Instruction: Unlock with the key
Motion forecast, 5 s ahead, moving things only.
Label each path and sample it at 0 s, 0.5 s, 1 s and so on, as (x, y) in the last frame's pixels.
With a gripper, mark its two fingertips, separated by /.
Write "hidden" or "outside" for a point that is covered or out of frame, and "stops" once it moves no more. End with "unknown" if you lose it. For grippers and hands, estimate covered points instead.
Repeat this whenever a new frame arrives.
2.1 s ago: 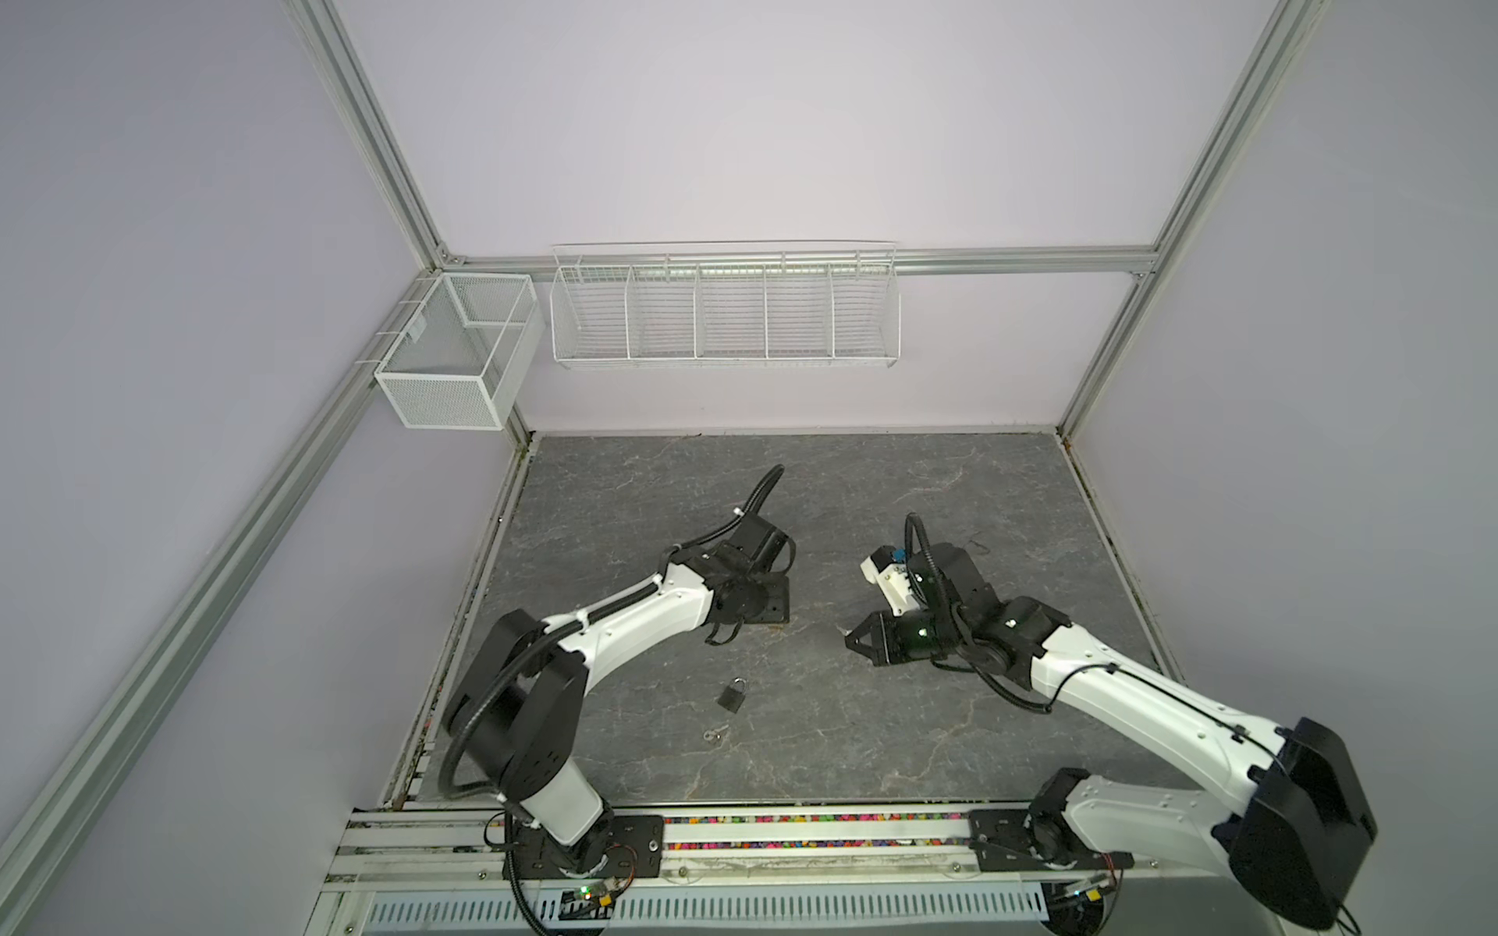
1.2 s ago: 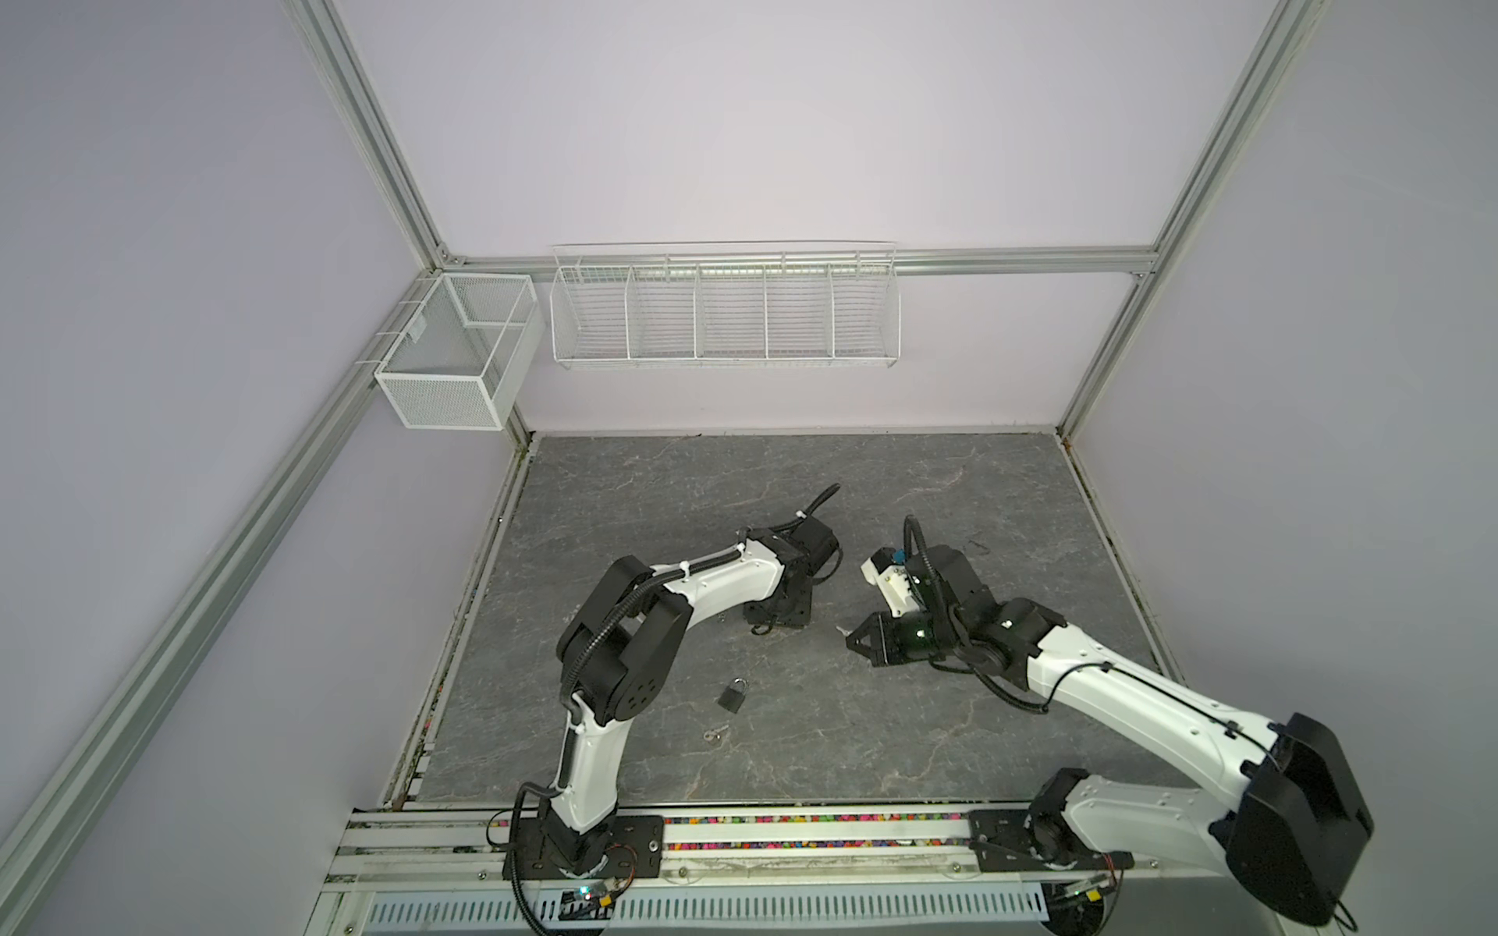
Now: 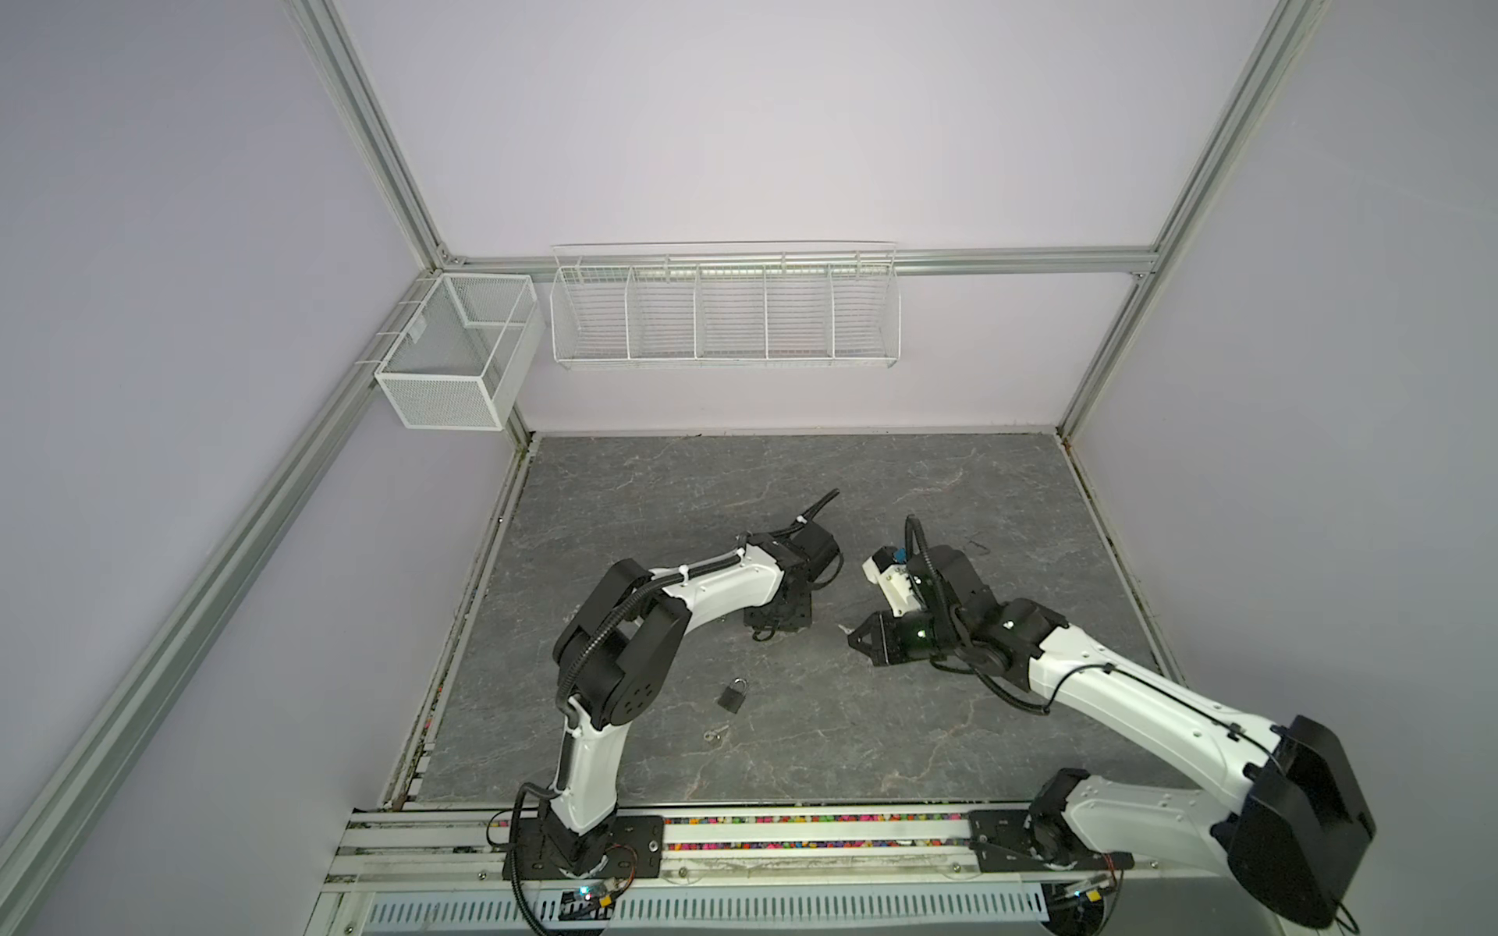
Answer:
small silver key: (845, 632) (852, 625) (833, 627) (802, 605) (776, 586) (770, 580) (767, 578) (764, 578) (759, 570) (768, 558) (774, 548)
left gripper: (789, 613)/(775, 606) (801, 587)/(789, 580) (789, 583)/(777, 576) (776, 581)/(765, 573) (765, 580)/(756, 571) (765, 579)/(756, 570) (763, 575)/(754, 566) (763, 574)/(754, 564) (759, 568)/(752, 556) (762, 555)/(754, 543) (766, 543)/(757, 533)
right gripper: (847, 636)/(847, 641) (854, 629)/(854, 634) (833, 629)/(833, 636) (803, 607)/(802, 613) (778, 589)/(776, 593) (772, 584)/(770, 589) (769, 580)/(767, 585) (766, 580)/(764, 585) (762, 571)/(761, 578) (770, 558)/(768, 565) (776, 549)/(774, 556)

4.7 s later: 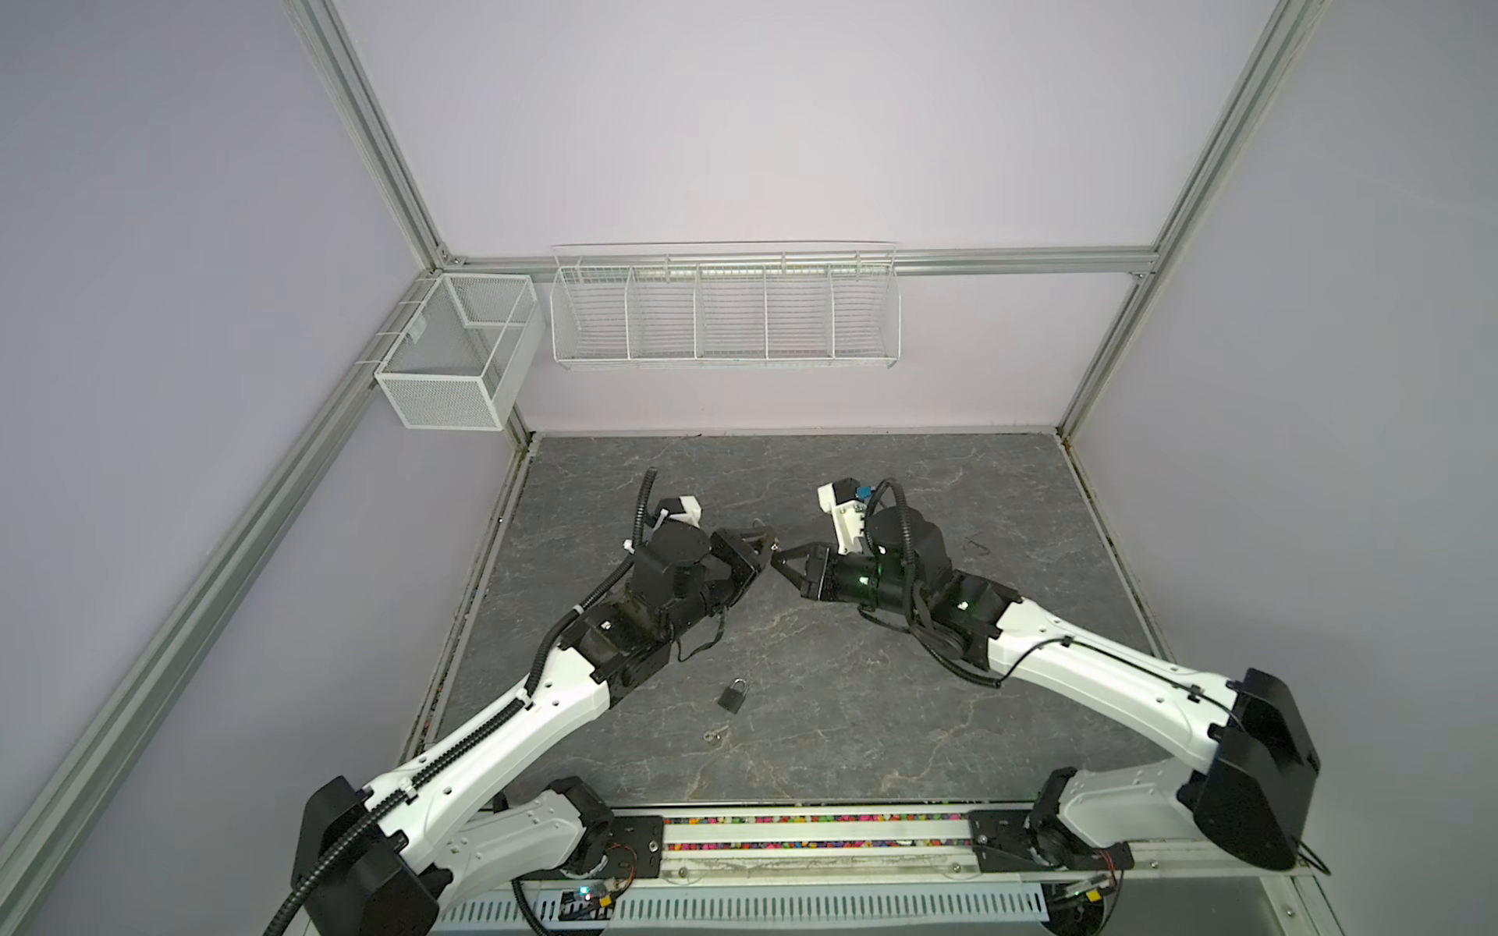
brass padlock: (758, 541) (758, 531) (750, 531) (742, 531) (769, 567) (787, 583) (790, 583) (794, 584) (798, 585) (796, 587) hidden
left gripper: (763, 550)/(756, 538) (768, 538)/(758, 529) (760, 539)/(750, 530) (751, 541)/(742, 531) (778, 574)/(766, 567) (794, 589)/(783, 582) (797, 588)/(785, 581) (799, 591)/(787, 582) (801, 592)/(789, 583) (801, 594)/(789, 587) (817, 620)/(803, 615)
right gripper: (775, 552)/(772, 559) (777, 548)/(775, 555) (788, 546)/(789, 557) (798, 545)/(803, 559) (804, 549)/(813, 568) (793, 554)/(804, 582) (791, 542)/(801, 574) (797, 541)/(808, 575) (808, 541)/(819, 576) (861, 550)/(866, 578) (887, 580)/(885, 601)

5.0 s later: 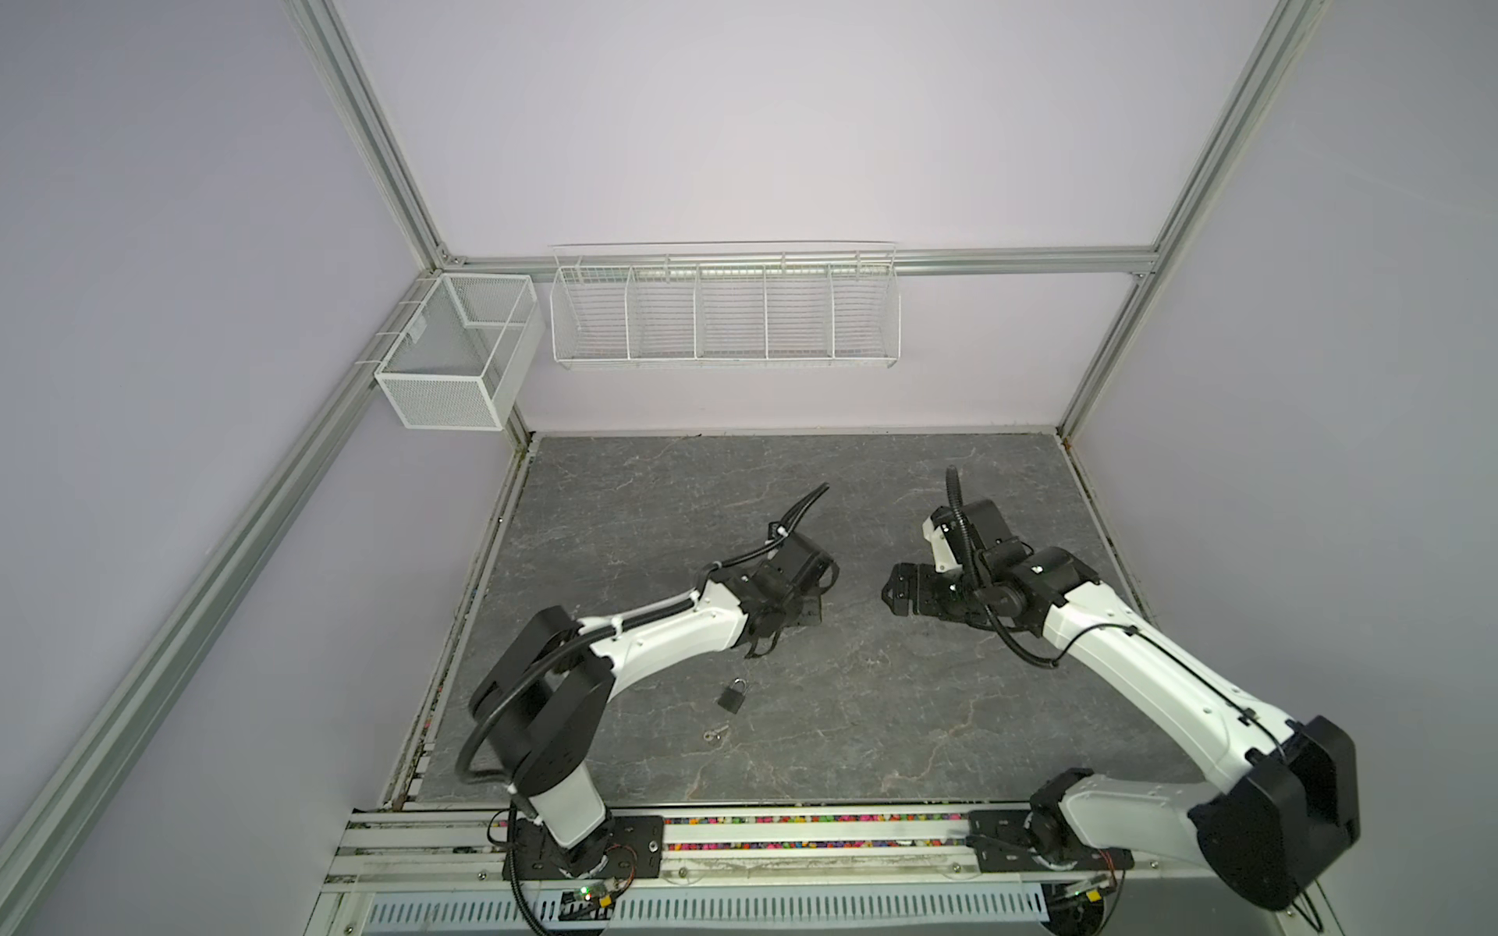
left gripper: (817, 620)/(803, 615) (809, 615)/(791, 610) (802, 610)/(779, 605) (790, 603)/(765, 598) (738, 600)/(718, 587) (673, 622)/(660, 594) (651, 638)/(642, 606) stops
right gripper: (887, 580)/(885, 601) (886, 580)/(884, 601) (885, 580)/(883, 601) (875, 590)/(873, 611) (811, 652)/(813, 676) (738, 713)/(746, 741) (702, 728)/(712, 755) (700, 733)/(708, 756) (701, 739)/(705, 752) (721, 744)/(725, 750) (751, 745)/(755, 750)

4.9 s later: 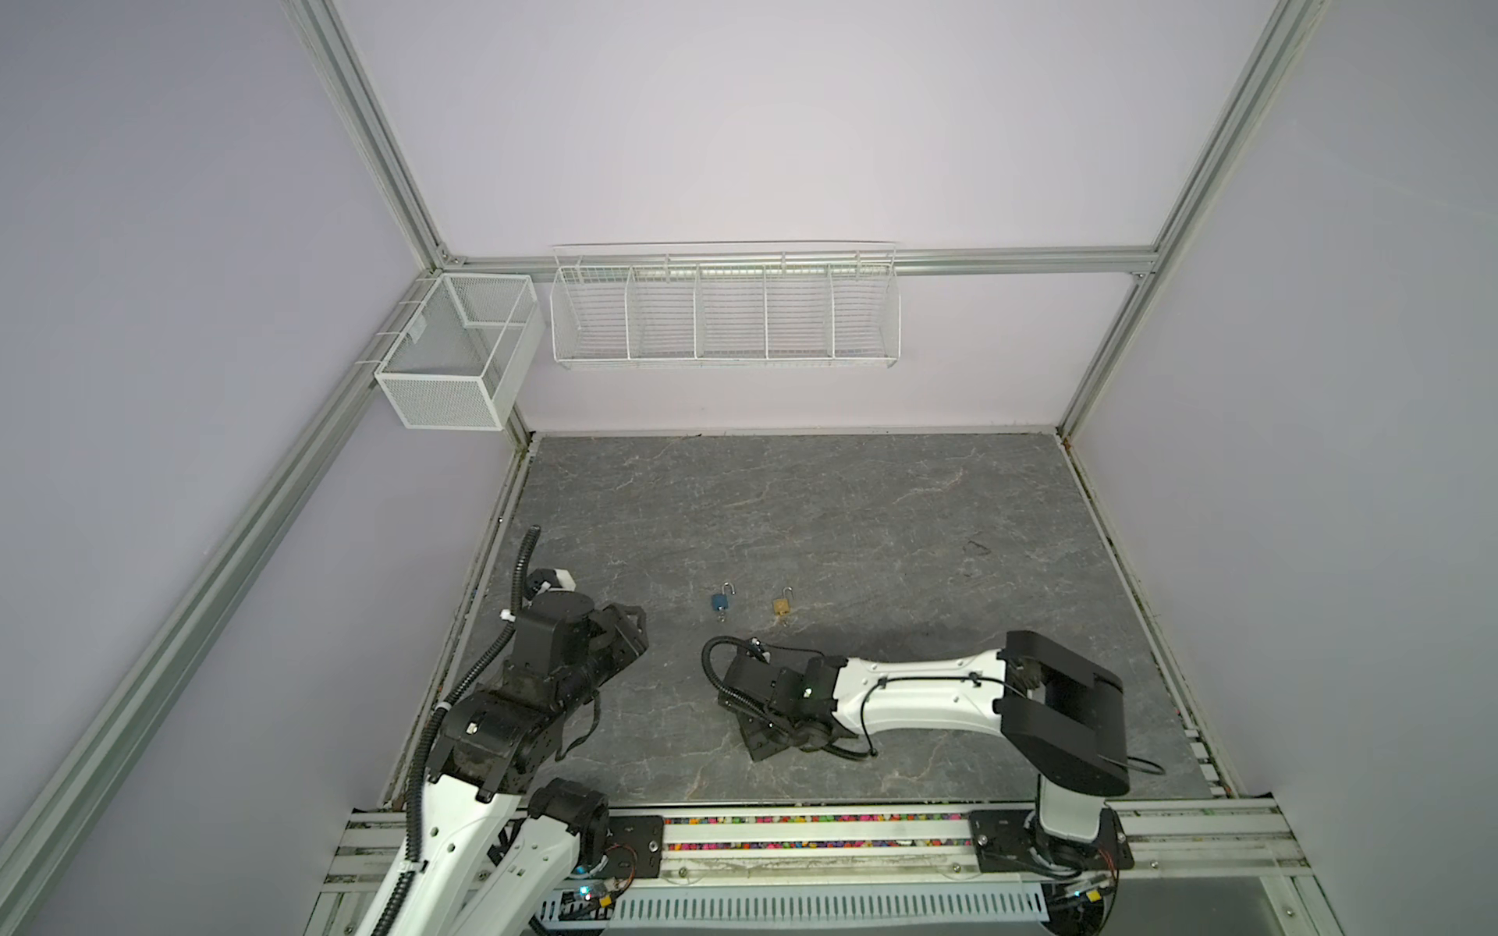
silver key with ring: hidden hidden hidden hidden (823, 608) (815, 598) (790, 578) (766, 571) stops
left gripper: (646, 643)/(641, 611) (651, 647)/(650, 614) (667, 640)/(674, 605) (701, 625)/(717, 582) (762, 615)/(775, 572) (787, 601)/(793, 555) (787, 595)/(782, 547) (774, 594)/(760, 545) (762, 591)/(747, 540) (757, 585)/(745, 544) (749, 575)/(741, 552)
right gripper: (749, 746)/(754, 751) (761, 737)/(766, 742) (784, 698)/(787, 704) (818, 627)/(818, 634) (827, 611)/(827, 618) (818, 600)/(818, 607) (794, 579)/(794, 586) (770, 573)/(769, 580) stops

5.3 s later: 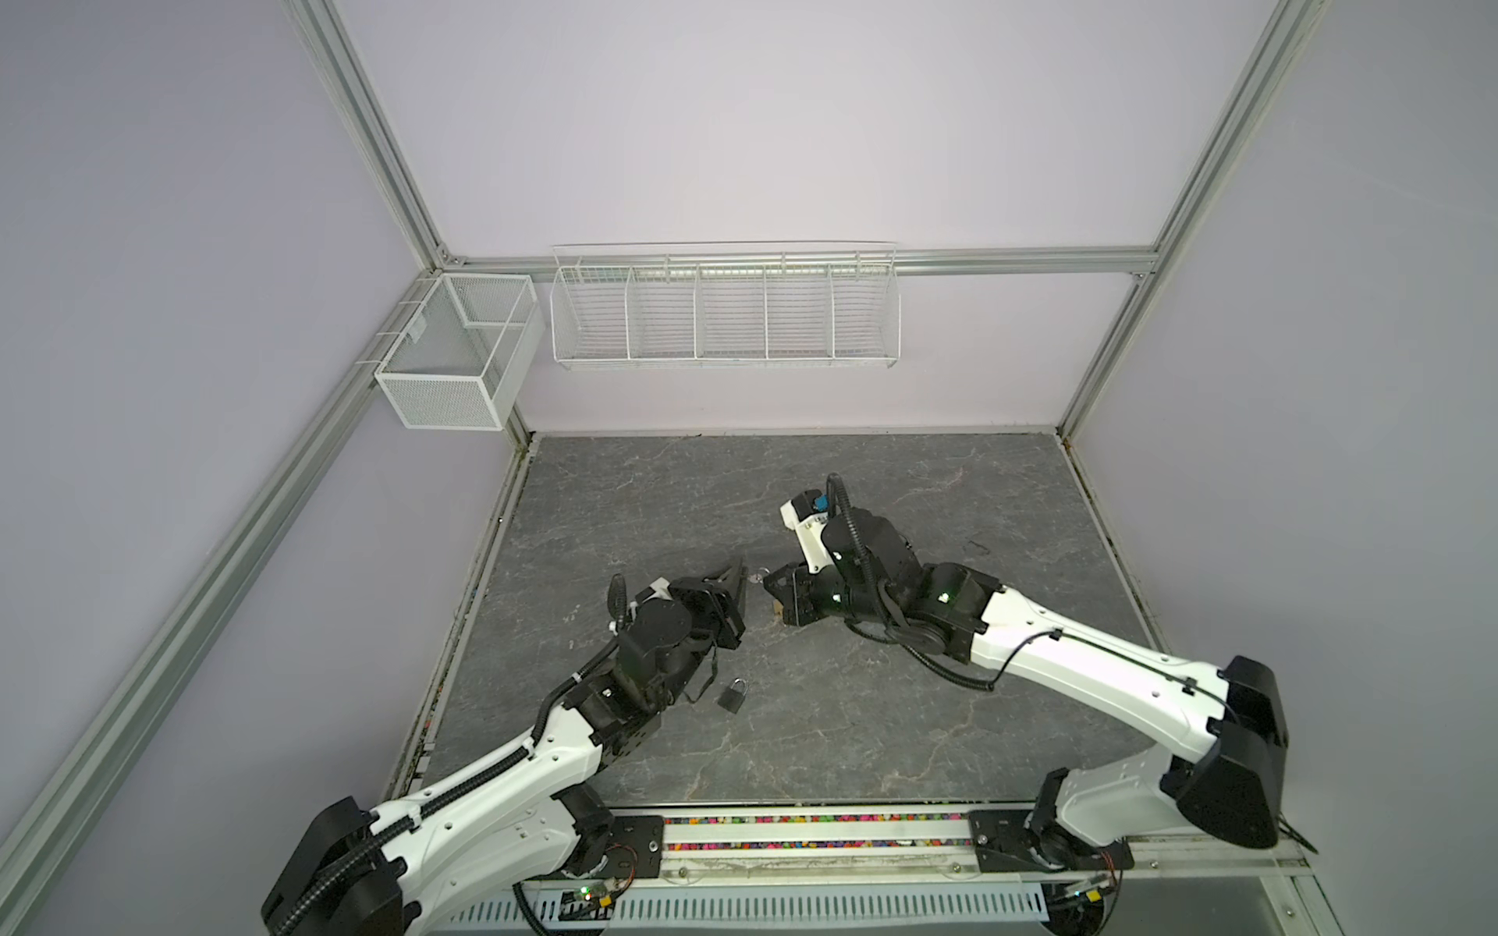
silver key with ring: (758, 573) (761, 573) (768, 562) (782, 529) (810, 534) (812, 533) (812, 528) (810, 526) (808, 526) (814, 537) (837, 575)
left gripper: (747, 571)/(742, 559) (749, 566)/(744, 559) (756, 552)/(751, 545) (775, 503)/(770, 496) (810, 503)/(805, 496) (814, 502)/(809, 495) (812, 496)/(807, 489) (810, 497)/(805, 489) (808, 500)/(801, 489) (802, 517)/(796, 501) (761, 574)/(761, 558)
right gripper: (765, 576)/(763, 583) (768, 578)/(768, 585) (768, 578)/(770, 590) (810, 564)/(810, 576) (810, 562)/(810, 573) (810, 540)/(806, 556) (812, 533)/(808, 546) (810, 529)/(808, 540) (810, 529)/(808, 539) (817, 540)/(815, 549) (843, 584)/(841, 592)

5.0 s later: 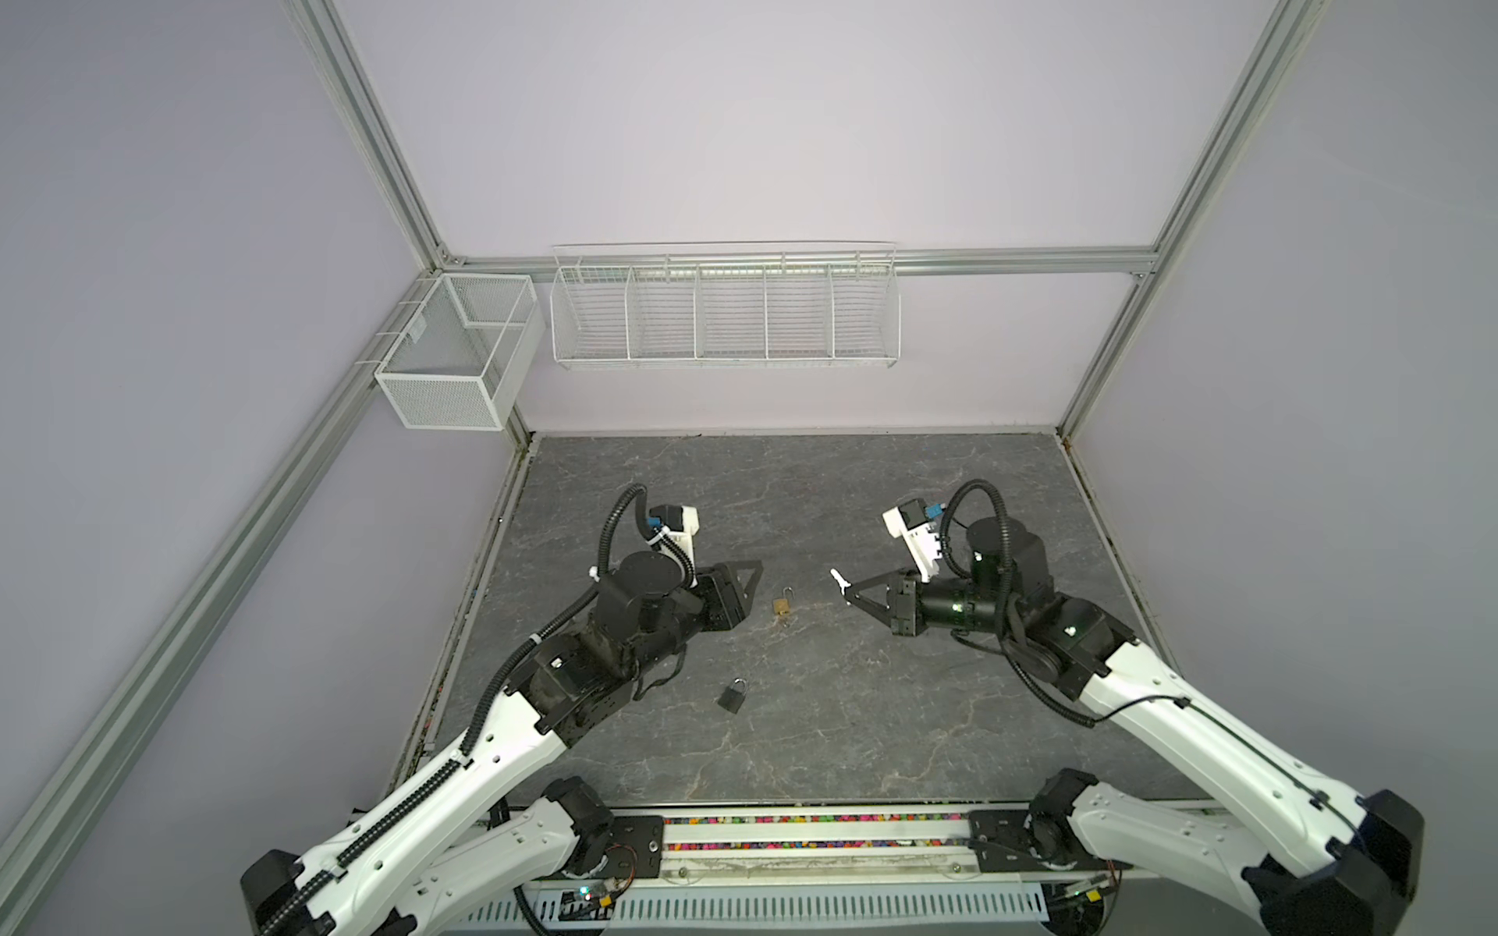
silver key with ring: (838, 578) (844, 654) (847, 659) (847, 655) (853, 659) (857, 662) (854, 660) (854, 660) (850, 658) (818, 668) (800, 651)
left gripper: (758, 578)/(758, 562) (748, 683)/(731, 665) (755, 709)/(731, 694) (765, 718)/(739, 700) (767, 711)/(740, 694) (765, 706)/(740, 690) (757, 704)/(744, 693) (756, 699)/(746, 690) (781, 654)/(772, 645) (773, 640)/(764, 631) (780, 629)/(772, 618)
right gripper: (845, 587)/(843, 594) (853, 662)/(851, 669) (854, 667)/(852, 674) (854, 662)/(852, 669) (860, 666)/(858, 674) (864, 669)/(861, 676) (861, 667)/(859, 674) (861, 667)/(859, 674) (857, 665)/(855, 672) (825, 675)/(823, 682) (807, 658)/(804, 665)

